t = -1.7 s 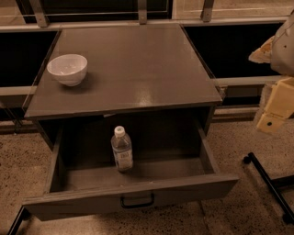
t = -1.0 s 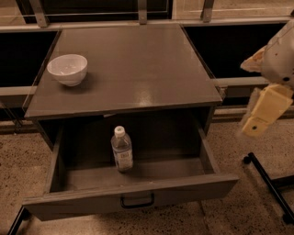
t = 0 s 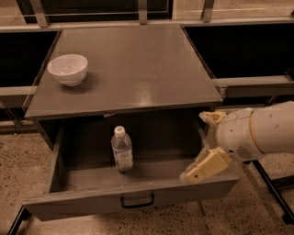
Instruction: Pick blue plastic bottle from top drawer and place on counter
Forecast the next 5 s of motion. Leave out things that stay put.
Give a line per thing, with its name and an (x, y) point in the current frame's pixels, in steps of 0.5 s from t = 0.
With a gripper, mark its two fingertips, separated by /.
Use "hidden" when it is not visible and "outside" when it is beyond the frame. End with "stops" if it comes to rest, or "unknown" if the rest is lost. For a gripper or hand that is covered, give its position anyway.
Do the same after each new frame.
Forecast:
robot gripper with yellow fingers: (181, 179)/(199, 115) (171, 180)/(187, 115) (156, 184)/(172, 117) (143, 193)/(161, 119) (128, 191)/(148, 113) (118, 184)/(140, 107) (120, 178)/(141, 106) (128, 163)/(149, 101) (129, 160)/(150, 101) (128, 155)/(150, 101) (126, 148)/(141, 113)

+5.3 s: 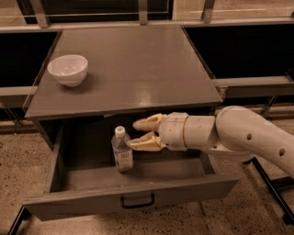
clear plastic water bottle: (122, 150) (122, 150) (122, 150) (122, 150) (122, 150) (122, 150) (122, 150) (121, 151) (119, 153) (115, 143) (116, 122)
robot gripper with yellow fingers: (126, 144)/(133, 125) (122, 150)/(131, 119) (117, 156)/(129, 114) (116, 158)/(127, 118) (114, 160)/(124, 123) (113, 155)/(123, 119) (111, 150)/(121, 117) (110, 153)/(119, 124) (108, 154)/(116, 131) (105, 145)/(112, 120) (105, 124)/(113, 95)

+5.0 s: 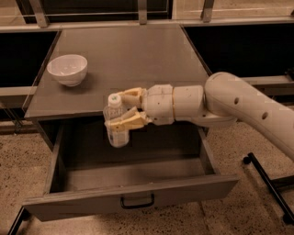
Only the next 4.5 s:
clear plastic water bottle: (116, 122) (130, 79) (149, 43) (157, 37) (163, 34) (163, 44) (164, 54) (165, 53) (164, 54) (164, 55)
robot gripper with yellow fingers: (105, 124)/(113, 95) (114, 76)/(125, 50) (130, 37)/(144, 13) (144, 27)/(159, 9) (153, 21)/(167, 7) (153, 32)/(168, 18) (153, 44)/(169, 29) (153, 46)/(172, 26) (147, 58)/(174, 26) (143, 67)/(175, 25)

